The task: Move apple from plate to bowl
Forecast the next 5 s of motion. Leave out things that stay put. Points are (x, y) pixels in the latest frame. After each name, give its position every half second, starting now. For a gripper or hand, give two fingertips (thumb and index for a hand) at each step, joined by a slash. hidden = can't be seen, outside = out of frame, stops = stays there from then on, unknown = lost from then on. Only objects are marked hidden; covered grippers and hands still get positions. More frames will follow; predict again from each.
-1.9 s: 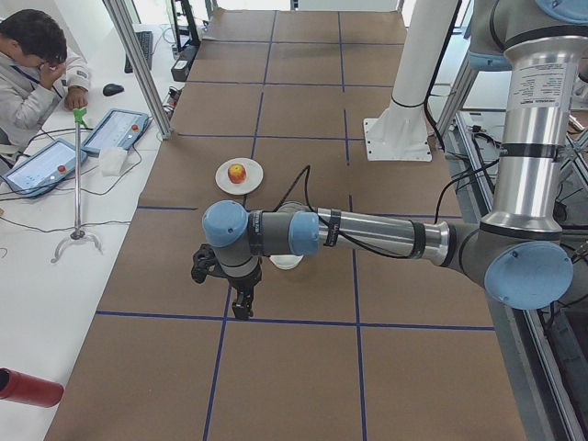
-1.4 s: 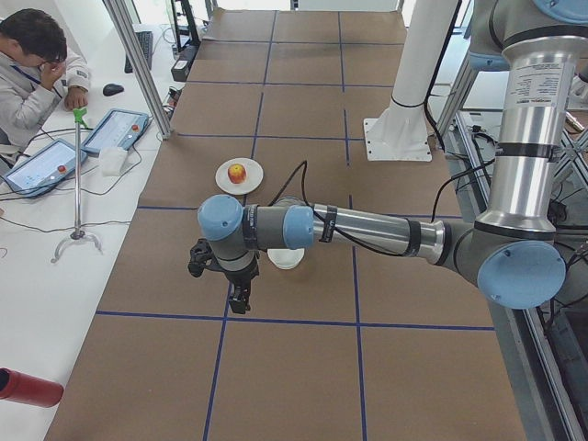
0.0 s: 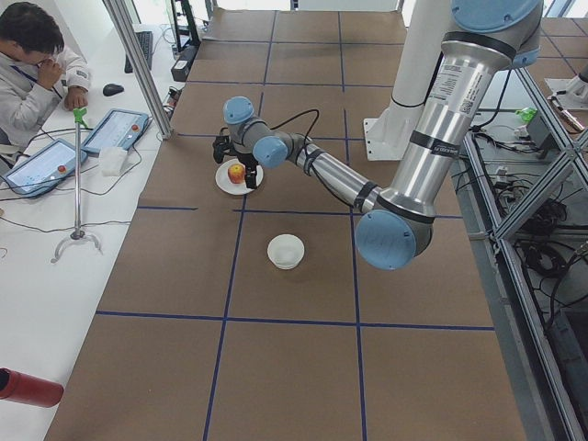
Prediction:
red-yellow apple: (237, 173) (237, 173) (237, 173) (237, 173) (232, 170) (228, 167) (244, 173) (273, 210) (285, 232) (288, 240) (290, 247)
black robot gripper: (252, 188)/(250, 181) (242, 182)/(241, 174) (234, 176)/(234, 168) (237, 178)/(236, 170) (234, 176)/(231, 168) (232, 174)/(227, 166) (248, 182)/(246, 173) (277, 221)/(276, 210) (289, 243)/(287, 232) (289, 251)/(288, 239) (290, 259)/(289, 246)
human hand on the left: (47, 61)/(59, 61) (59, 73)/(68, 76) (70, 84)/(76, 89) (63, 83)/(69, 89) (67, 83)/(72, 89) (70, 83)/(76, 88) (69, 75)/(75, 81) (55, 48)/(61, 52) (30, 29)/(39, 16) (31, 31)/(39, 18) (31, 34)/(39, 21)
human hand on the right: (67, 102)/(72, 108) (67, 101)/(71, 108) (66, 98)/(70, 108) (63, 88)/(57, 98) (68, 84)/(66, 93) (72, 80)/(75, 88) (74, 81)/(75, 90) stops

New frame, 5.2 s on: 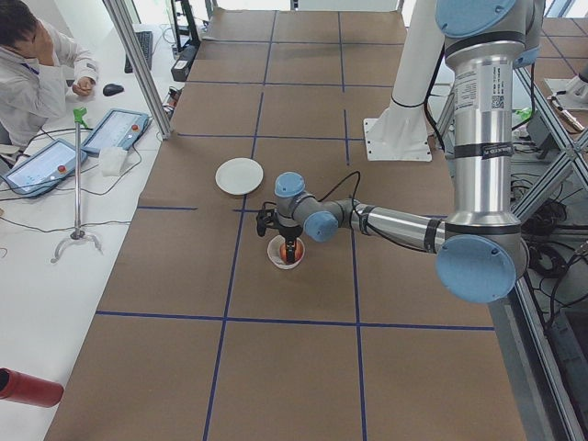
black robot gripper: (290, 262)/(289, 249) (296, 246)/(297, 235) (293, 258)/(295, 247) (284, 287)/(288, 273) (276, 316)/(281, 300) (279, 318)/(284, 302) (278, 315)/(283, 299) (271, 310)/(277, 295) (265, 306)/(271, 291) (261, 303)/(268, 288) (258, 300)/(265, 285)
human hand on the left: (31, 35)/(39, 22) (28, 34)/(33, 21) (27, 34)/(29, 22) (27, 35)/(25, 24) (27, 36)/(21, 26) (24, 36)/(19, 25) (25, 37)/(21, 25) (28, 38)/(25, 27) (31, 38)/(30, 29) (38, 39)/(40, 34) (46, 40)/(52, 39)

